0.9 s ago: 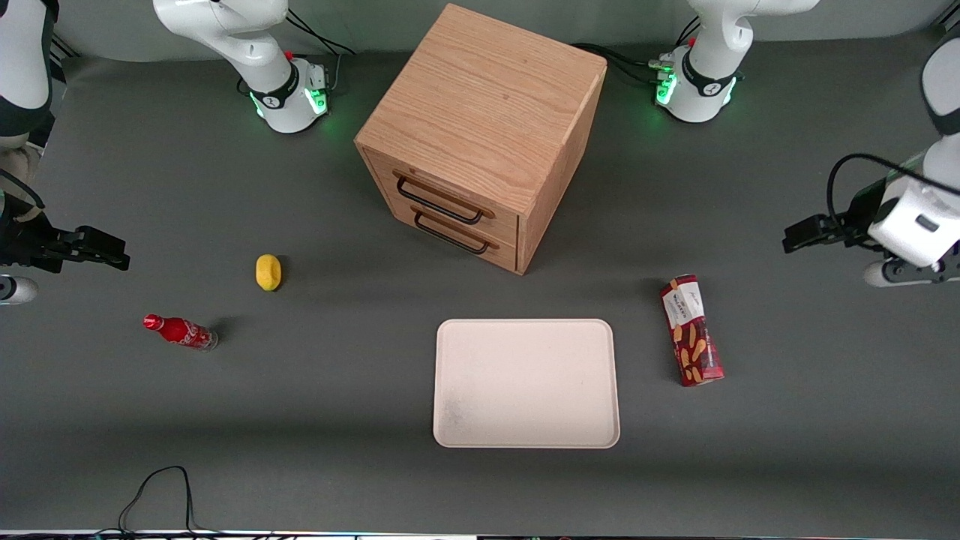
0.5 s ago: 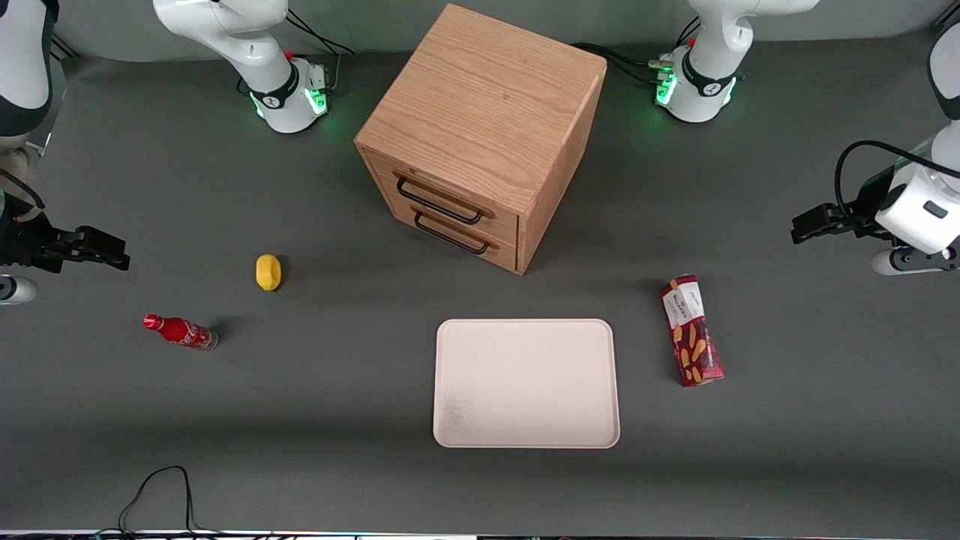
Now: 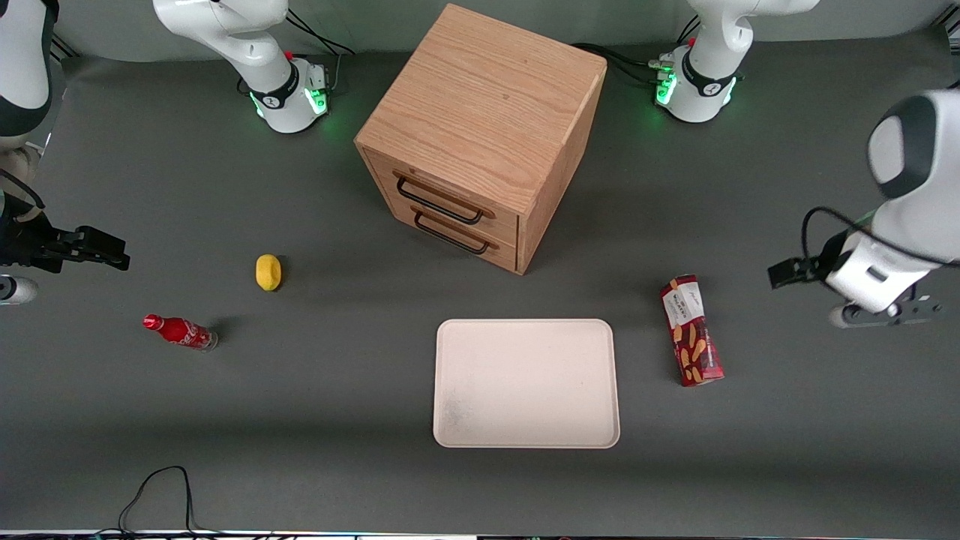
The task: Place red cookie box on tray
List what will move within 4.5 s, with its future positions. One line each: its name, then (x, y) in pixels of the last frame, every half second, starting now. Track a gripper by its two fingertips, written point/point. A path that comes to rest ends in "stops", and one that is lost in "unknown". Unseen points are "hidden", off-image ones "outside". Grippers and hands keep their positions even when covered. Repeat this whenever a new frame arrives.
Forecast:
red cookie box: (691, 330) (691, 330) (691, 330) (693, 330) (693, 340) (693, 355) (649, 364) (605, 373) (590, 376) (590, 376)
gripper: (774, 283)/(828, 278) (711, 340)/(759, 336) (685, 345)/(728, 341) (683, 329)/(704, 327) (690, 336)/(693, 335) (689, 350)/(691, 350) (611, 370)/(613, 370) (589, 374)/(591, 374) (577, 383)/(611, 381) (675, 350)/(725, 342)

